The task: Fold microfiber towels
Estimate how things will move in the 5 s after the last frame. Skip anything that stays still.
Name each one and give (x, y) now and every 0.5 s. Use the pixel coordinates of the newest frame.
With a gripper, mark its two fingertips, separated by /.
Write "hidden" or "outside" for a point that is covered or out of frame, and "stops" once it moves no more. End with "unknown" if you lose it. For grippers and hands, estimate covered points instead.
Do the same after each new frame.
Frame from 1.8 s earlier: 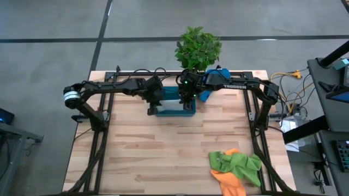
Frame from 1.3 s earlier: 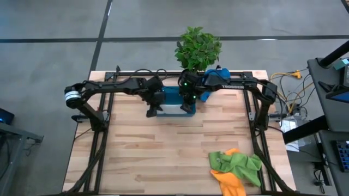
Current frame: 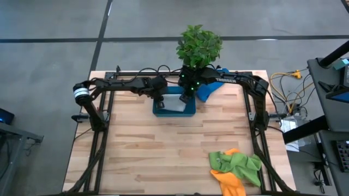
white folded towel: (172, 103) (171, 101) (171, 101) (170, 101) (170, 101) (170, 100) (170, 100) (170, 100) (170, 100) (169, 99) (166, 98)
blue microfiber towel: (212, 83) (212, 83) (212, 83) (212, 83) (212, 83) (212, 83) (212, 83) (212, 83) (212, 84) (211, 87) (209, 95)
robot's left gripper: (162, 94)/(163, 97) (165, 94)/(166, 97) (164, 100)/(164, 101) (163, 95)/(163, 95) (175, 99)/(175, 100) (179, 98)/(179, 98) (179, 93)/(179, 94) (172, 109)/(172, 109) (167, 122)/(167, 123) (163, 117)/(163, 118) (155, 115)/(156, 116)
robot's right gripper: (183, 98)/(184, 95) (185, 94)/(186, 92) (189, 97)/(190, 95) (203, 97)/(203, 95) (213, 102)/(214, 100) (218, 105)/(219, 104) (218, 107)/(218, 106) (208, 116)/(209, 114) (206, 108)/(210, 103) (197, 100)/(202, 95) (204, 94)/(205, 94)

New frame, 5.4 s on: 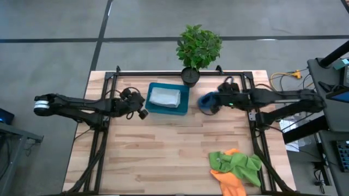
blue microfiber towel: (208, 101) (212, 106) (214, 107) (207, 111) (201, 114) (194, 117) (197, 126) (197, 128) (197, 133) (193, 140) (178, 164)
robot's left gripper: (145, 99)/(145, 100) (150, 111)/(150, 111) (157, 111)/(157, 111) (167, 102)/(167, 103) (192, 104)/(195, 111) (185, 101)/(190, 107) (186, 104)/(191, 110) (188, 114)/(191, 119) (181, 120)/(181, 120) (165, 131)/(165, 131) (146, 163)/(146, 163)
robot's right gripper: (212, 94)/(212, 94) (220, 91)/(220, 91) (220, 94)/(220, 94) (205, 105)/(205, 105) (197, 108)/(197, 108) (198, 108)/(198, 108) (200, 114)/(200, 114) (202, 119)/(202, 119) (207, 127)/(207, 127) (212, 135)/(212, 135) (195, 164)/(195, 164)

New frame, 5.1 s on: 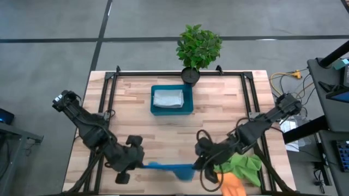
blue microfiber towel: (174, 169) (170, 167) (172, 155) (172, 151) (172, 155) (172, 158) stops
robot's left gripper: (143, 167)/(143, 167) (145, 148)/(145, 148) (148, 134)/(148, 134) (149, 127)/(149, 127) (150, 139)/(150, 139) (148, 149)/(148, 149) (149, 157)/(149, 157) (148, 158)/(148, 158) (149, 162)/(149, 165) stops
robot's right gripper: (193, 169)/(193, 169) (187, 152)/(187, 152) (191, 137)/(191, 137) (190, 129)/(190, 129) (191, 139)/(191, 139) (191, 154)/(191, 154) (191, 161)/(191, 161) (192, 163)/(192, 162) (192, 168)/(192, 164) (195, 166)/(195, 162) (195, 167)/(195, 162)

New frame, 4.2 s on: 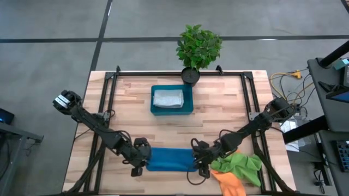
robot's right gripper: (193, 168)/(194, 163) (195, 167)/(195, 162) (195, 167)/(195, 162) (194, 168)/(194, 164) (194, 168)/(194, 166) (193, 165)/(193, 162) (194, 165)/(194, 163) (194, 163)/(194, 163) (191, 166)/(191, 160) (189, 161)/(189, 161) (190, 160)/(190, 160)

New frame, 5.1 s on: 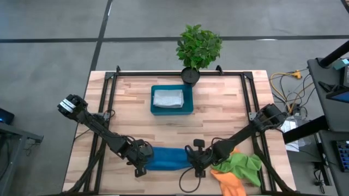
blue microfiber towel: (171, 159) (171, 159) (171, 159) (171, 159) (171, 159) (171, 159) (170, 159) (170, 158) (170, 156) (169, 146) (168, 143)
robot's left gripper: (148, 163)/(148, 163) (148, 163)/(148, 163) (148, 163)/(148, 163) (148, 163)/(148, 163) (148, 162)/(148, 162) (148, 162)/(148, 162) (148, 162)/(148, 162) (147, 161)/(147, 161) (146, 143)/(146, 143) (150, 124)/(150, 124) (150, 122)/(150, 122)
robot's right gripper: (190, 160)/(190, 160) (190, 161)/(190, 159) (192, 162)/(192, 160) (192, 161)/(192, 161) (191, 162)/(191, 162) (191, 167)/(191, 165) (191, 164)/(191, 163) (191, 161)/(191, 161) (193, 146)/(193, 146) (191, 127)/(191, 127) (191, 127)/(191, 127)

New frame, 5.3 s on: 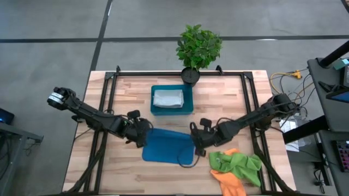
robot's left gripper: (148, 128)/(148, 128) (144, 138)/(144, 138) (145, 142)/(145, 142) (145, 145)/(145, 145) (144, 148)/(144, 148) (142, 151)/(142, 151) (142, 152)/(141, 155) (146, 144)/(145, 145) (145, 144)/(145, 144) (143, 167)/(143, 167) (148, 149)/(148, 149)
robot's right gripper: (194, 137)/(194, 137) (191, 144)/(191, 144) (192, 148)/(192, 148) (192, 151)/(192, 151) (191, 156)/(191, 156) (190, 160)/(190, 159) (188, 161)/(189, 157) (184, 156)/(184, 154) (190, 148)/(190, 148) (188, 138)/(188, 138) (185, 152)/(185, 152)

